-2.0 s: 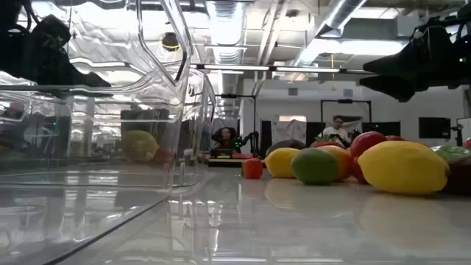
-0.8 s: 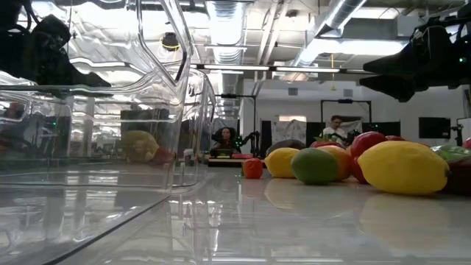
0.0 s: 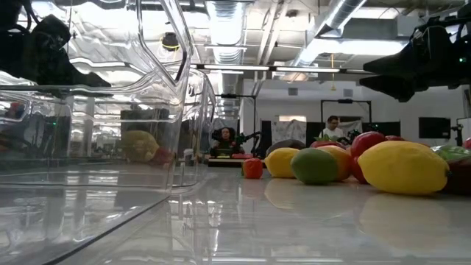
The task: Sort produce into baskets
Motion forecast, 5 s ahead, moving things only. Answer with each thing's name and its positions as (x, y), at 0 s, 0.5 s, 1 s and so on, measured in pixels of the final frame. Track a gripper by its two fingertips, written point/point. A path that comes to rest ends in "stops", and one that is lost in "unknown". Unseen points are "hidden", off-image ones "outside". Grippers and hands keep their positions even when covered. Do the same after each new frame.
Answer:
robot's left gripper: (111, 96)/(109, 93) (111, 96)/(109, 93) (111, 96)/(109, 93) (111, 98)/(112, 87) (124, 60)/(123, 49) (167, 74)/(168, 67) (214, 88)/(217, 84) (248, 93)/(253, 90) (276, 121)/(284, 117) (282, 146)/(291, 146) (279, 161)/(285, 164)
robot's right gripper: (363, 70)/(359, 85) (363, 70)/(359, 85) (363, 70)/(359, 85) (363, 70)/(359, 85) (362, 55)/(359, 77) (360, 57)/(359, 80) (345, 78)/(348, 96) (330, 118)/(333, 122) (335, 124)/(337, 128) (337, 105)/(337, 112) (336, 106)/(335, 113)

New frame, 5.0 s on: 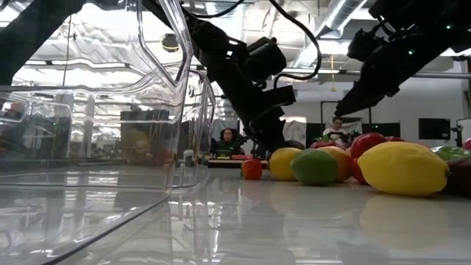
dark avocado: (286, 155) (230, 117) (173, 79) (140, 68) (141, 124) (147, 149) stops
small red strawberry: (252, 169) (252, 169) (252, 169) (252, 169) (252, 169) (252, 169) (250, 169) (244, 66) (179, 90) (123, 150) (112, 163)
robot's left gripper: (279, 161)/(285, 164) (267, 113)/(272, 113) (200, 57)/(198, 43) (155, 99)/(158, 85) (174, 84)/(180, 73) (178, 69)/(183, 58) (176, 68)/(181, 55) (176, 37)/(183, 21) (174, 32)/(177, 17) (178, 31)/(180, 9) (192, 35)/(196, 16)
robot's right gripper: (336, 106)/(335, 113) (332, 101)/(331, 109) (317, 99)/(316, 106) (298, 106)/(293, 117) (274, 129)/(264, 132) (253, 174)/(249, 168) (248, 170)/(246, 167) (237, 58)/(235, 62) (183, 49)/(180, 58) (212, 61)/(208, 71) (292, 114)/(284, 118)

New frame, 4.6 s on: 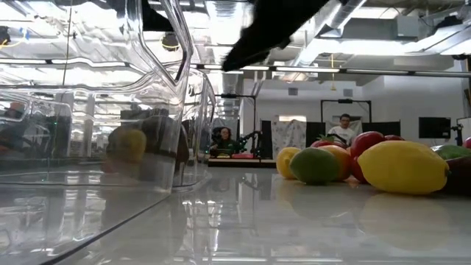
yellow lemon: (292, 163) (292, 163) (292, 163) (256, 107) (219, 51) (188, 138) (72, 152) (8, 153) stops
green lime: (313, 166) (313, 166) (313, 166) (309, 166) (305, 166) (305, 166) (305, 166) (300, 164) (262, 119) (203, 95) (183, 156)
robot's left gripper: (177, 34)/(179, 11) (193, 40)/(199, 23) (192, 32)/(193, 10) (180, 21)/outside (164, 6)/outside (164, 16)/outside (162, 22)/(160, 1) (161, 24)/(158, 3) (161, 24)/(158, 4) (160, 27)/(158, 8) (157, 32)/(155, 14)
robot's right gripper: (231, 58)/(226, 68) (297, 120)/(286, 123) (302, 157)/(283, 148) (280, 164)/(269, 156) (214, 44)/(207, 55) (197, 35)/(191, 51) (296, 129)/(280, 131) (308, 165)/(292, 160) (275, 130)/(269, 127) (199, 27)/(193, 35) (282, 98)/(271, 98)

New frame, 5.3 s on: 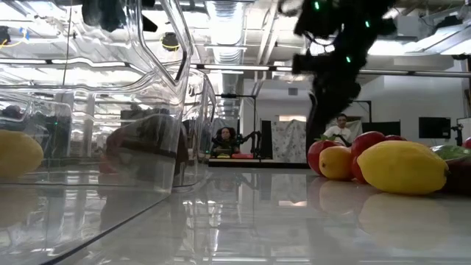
small red strawberry: (109, 163) (109, 163) (109, 163) (106, 164) (102, 164) (97, 164) (96, 164) (96, 164) hidden hidden hidden
red tomato: (327, 158) (287, 104) (247, 50) (190, 53) (120, 95) (51, 137) (38, 145) stops
yellow-orange peach: (337, 163) (341, 163) (344, 163) (346, 163) (347, 163) (348, 163) (293, 115) (184, 102) (145, 117) (126, 136) (107, 155)
red bell pepper: (380, 158) (386, 157) (391, 157) (396, 157) (400, 158) (405, 158) stops
bumpy green gourd: (449, 161) (450, 162) (452, 162) (454, 162) (456, 162) (458, 163) (458, 163) (458, 163) hidden hidden hidden
robot's right gripper: (309, 134)/(307, 131) (317, 160)/(316, 156) (250, 62)/(250, 71) (183, 33)/(181, 57) (281, 92)/(272, 104) (354, 167)/(334, 158) (305, 141)/(295, 136) outside/(204, 10) (269, 78)/(259, 90) (377, 93)/(341, 109) (423, 192)/(368, 176)

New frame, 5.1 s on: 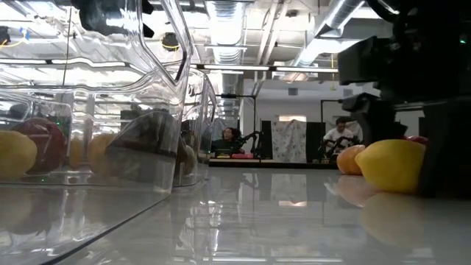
large yellow lemon: (397, 166) (268, 61) (183, 93) (122, 132) (85, 155) stops
red bell pepper: (405, 158) (405, 158) (405, 158) (405, 158) (405, 158) (405, 158) (404, 158) (356, 134) hidden (107, 18) (47, 93)
purple sweet potato: hidden (453, 176) (453, 176) (453, 176) (453, 176) (453, 176) (453, 176) (449, 176) (442, 177) stops
robot's right gripper: (417, 197)/(368, 179) (260, 72)/(251, 75) (186, 64)/(185, 78) (297, 97)/(278, 103) (447, 112)/(400, 116) (420, 119)/(375, 112) (437, 164)/(384, 146) (382, 149)/(346, 134) outside outside (336, 59)/(299, 79)

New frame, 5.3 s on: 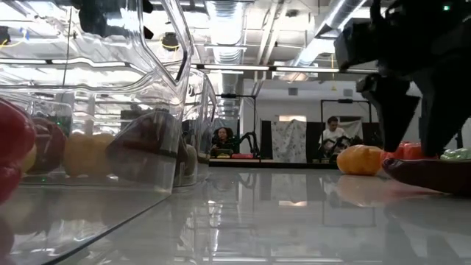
purple sweet potato: (442, 177) (444, 177) (437, 173) (323, 47) hidden hidden (65, 175) (65, 180) stops
bumpy green gourd: (461, 164) (461, 164) (460, 164) (444, 165) (439, 166) (438, 166) (438, 166) (429, 155) (384, 104) (339, 52) (303, 11)
small red pumpkin: (409, 160) (409, 160) (401, 160) stops
robot's right gripper: (429, 151)/(389, 149) (434, 176)/(399, 173) (410, 174)/(399, 172) (297, 42)/(290, 52) outside outside (265, 42)/(243, 59) (419, 143)/(379, 134) (467, 170)/(409, 152) (424, 166)/(396, 156) outside

